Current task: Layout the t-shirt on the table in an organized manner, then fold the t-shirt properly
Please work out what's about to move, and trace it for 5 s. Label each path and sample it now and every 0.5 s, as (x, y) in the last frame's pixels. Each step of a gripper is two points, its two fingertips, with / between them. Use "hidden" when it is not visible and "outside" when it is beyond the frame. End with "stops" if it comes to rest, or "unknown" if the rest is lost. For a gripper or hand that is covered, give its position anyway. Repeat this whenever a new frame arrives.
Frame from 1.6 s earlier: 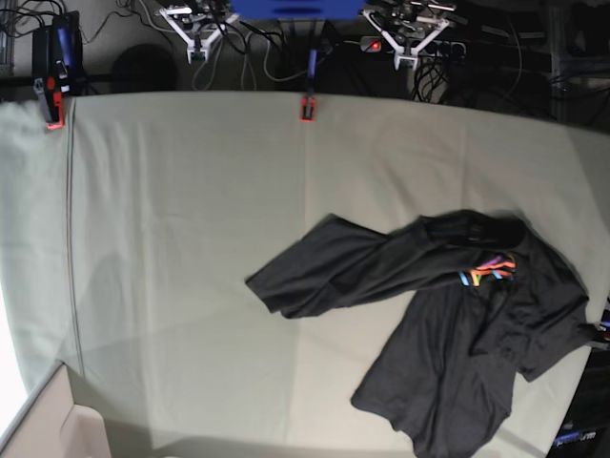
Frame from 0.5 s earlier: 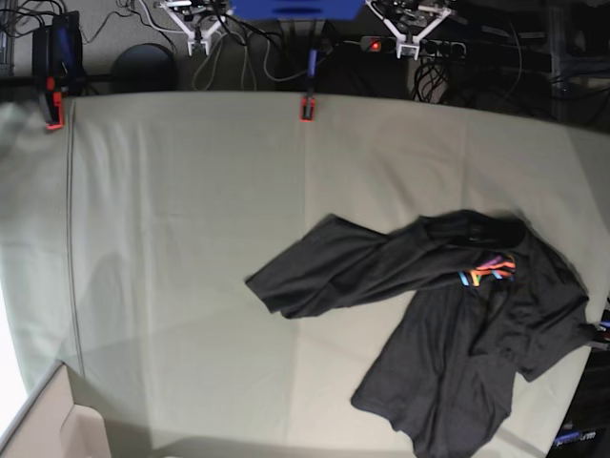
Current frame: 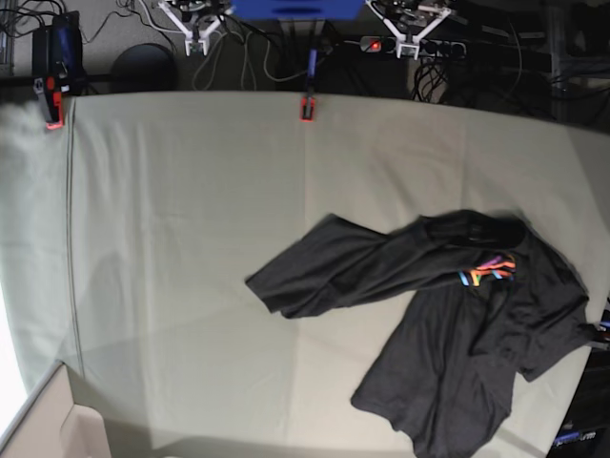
robot's left gripper: (399, 14)/(399, 14) (429, 3)/(429, 3) (450, 40)/(450, 40) (455, 98)/(455, 98) (468, 117)/(443, 115) (480, 128)/(456, 128) (490, 131)/(466, 132) (490, 137)/(466, 138) (492, 138)/(468, 139) (527, 145)/(504, 148) (525, 133)/(502, 136)
robot's right gripper: (210, 11)/(209, 11) (197, 1)/(196, 1) (163, 40)/(162, 40) (184, 103)/(182, 103) (247, 124)/(223, 129) (258, 139)/(230, 145) (269, 154)/(241, 162) (280, 174)/(252, 183) (301, 226)/(265, 239) (309, 245)/(277, 256) (256, 290)/(227, 296)

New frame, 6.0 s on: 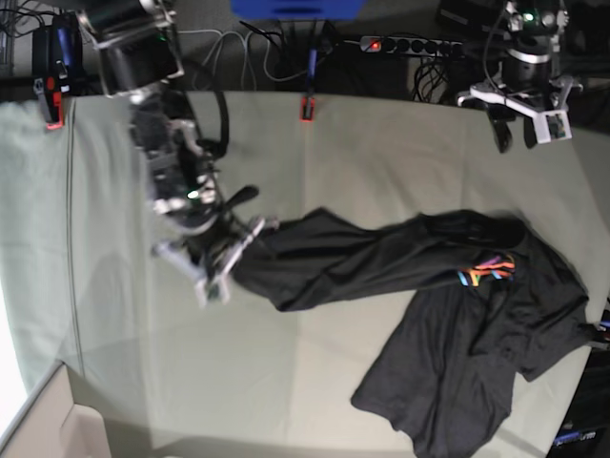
black t-shirt: (441, 308) (389, 312) (349, 315) (352, 315) (355, 315) (355, 314) (355, 313) (373, 291) (393, 263) (402, 242) (361, 250)
robot's left gripper: (525, 145)/(502, 149) (529, 167)/(505, 171) (529, 169)/(497, 175) (514, 193)/(475, 201) (465, 251)/(428, 257) (443, 257)/(408, 263) (433, 258)/(432, 258) (520, 172)/(519, 173) (576, 113)/(575, 113) (606, 205)/(606, 206) (392, 400)/(390, 400)
robot's right gripper: (230, 270)/(228, 270) (67, 281)/(65, 281) (44, 270)/(39, 269) (55, 264)/(28, 257) (90, 220)/(62, 214) (88, 212)/(60, 207) (90, 213)/(61, 208) (92, 212)/(63, 207) (153, 185)/(123, 186) (121, 187)/(91, 186) (89, 177)/(60, 173)

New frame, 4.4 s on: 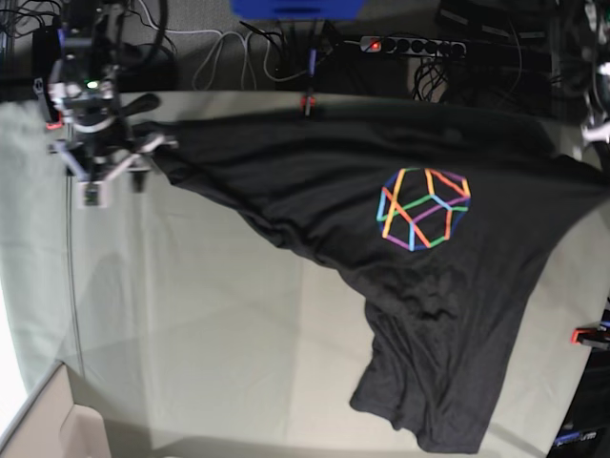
black t-shirt: (410, 240) (370, 249) (354, 254) (373, 264) (386, 272) (386, 272) (384, 275) (368, 300) (310, 329) (294, 321) (272, 320)
robot's left gripper: outside (432, 384)/(431, 384) (425, 385)/(424, 386) (579, 354)/(578, 354) (583, 347)/(583, 348) (583, 353)/(583, 354) (589, 360)/(588, 360) (536, 456)/(535, 456) outside outside/(155, 443) (384, 415)/(326, 415)
robot's right gripper: (138, 186)/(108, 186) (95, 181)/(67, 177) (149, 177)/(117, 179) (277, 140)/(239, 155) (297, 146)/(262, 163) (307, 166)/(274, 180) (286, 182)/(282, 183) (248, 198)/(244, 200) (186, 212)/(182, 212) (141, 219)/(137, 219) (122, 232)/(118, 232)

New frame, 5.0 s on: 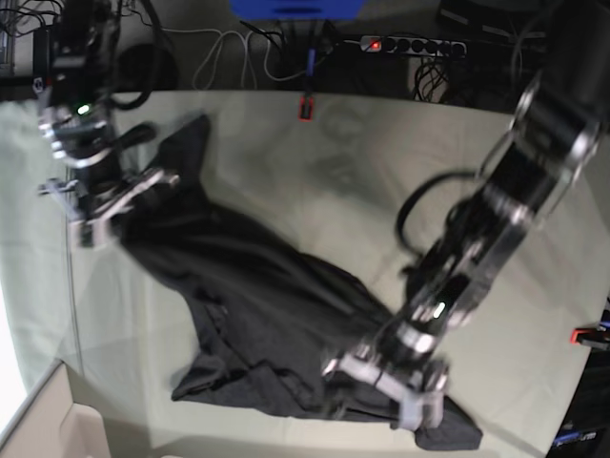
black t-shirt: (272, 320) (255, 339) (259, 336) (259, 336) (272, 329) (310, 281) (312, 246) (313, 239) stops
robot's left gripper: (384, 415)/(326, 415) (397, 293)/(346, 298) (363, 310)/(313, 321) (323, 313)/(317, 313) (373, 277)/(371, 278) (468, 208)/(466, 209) (436, 142)/(434, 142) (485, 148)/(458, 157) (536, 230)/(513, 246) (484, 247)/(459, 258) (461, 254)/(436, 265)
robot's right gripper: (122, 232)/(118, 232) (73, 299)/(69, 299) (82, 276)/(78, 276) (83, 265)/(79, 265) (83, 269)/(79, 269) (91, 227)/(88, 227) (30, 201)/(29, 201) (31, 207)/(30, 206) (42, 201)/(40, 201) stops

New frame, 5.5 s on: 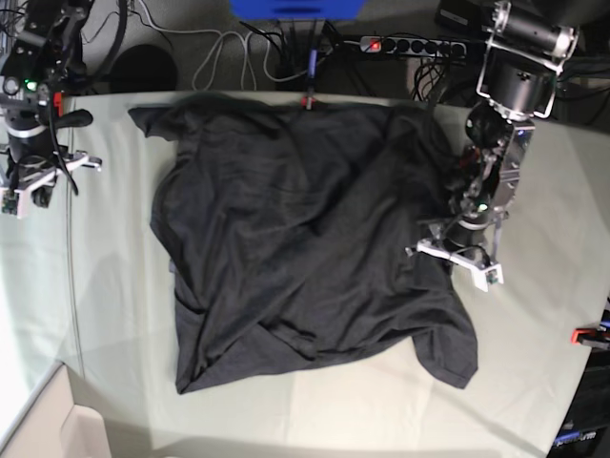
black t-shirt: (311, 239) (333, 232) (351, 227) (352, 227) (353, 227) (352, 230) (346, 268) (318, 322) (256, 423) (304, 415) (331, 328)
robot's left gripper: (446, 257)/(445, 257) (583, 205)/(583, 206) outside outside outside outside outside (552, 440)/(551, 441) outside outside (582, 259)/(581, 260)
robot's right gripper: (44, 200)/(42, 200) (70, 201)/(68, 201) (110, 196)/(108, 196) (204, 128)/(172, 135) (239, 112)/(207, 120) (202, 142)/(199, 143) (136, 202)/(134, 202) (89, 383)/(86, 383) outside (79, 441)/(76, 441) (134, 246)/(131, 247)

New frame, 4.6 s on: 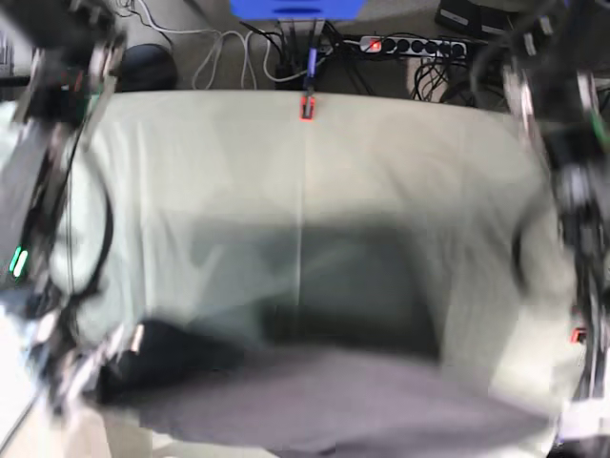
black t-shirt: (319, 408) (334, 320) (341, 294) (341, 290) (339, 287) (339, 287) (338, 286) (333, 278) (329, 270) (330, 258) (331, 260)
robot's left gripper: (600, 438)/(599, 439) (587, 237)/(586, 238) (597, 204)/(596, 205) (571, 178)/(571, 179) (557, 182)/(556, 183) (555, 186)/(554, 187) (565, 201)/(564, 202) (581, 198)/(580, 198) (596, 195)/(595, 196) (573, 151)/(572, 152) (576, 168)/(575, 169)
robot's right gripper: (92, 402)/(89, 402) (136, 232)/(133, 233) (123, 187)/(120, 188) (105, 210)/(85, 215) (125, 153)/(101, 159) (154, 163)/(127, 168) (131, 149)/(128, 149) (112, 113)/(109, 114) (74, 102)/(71, 102) (79, 86)/(77, 86) (110, 119)/(107, 119)

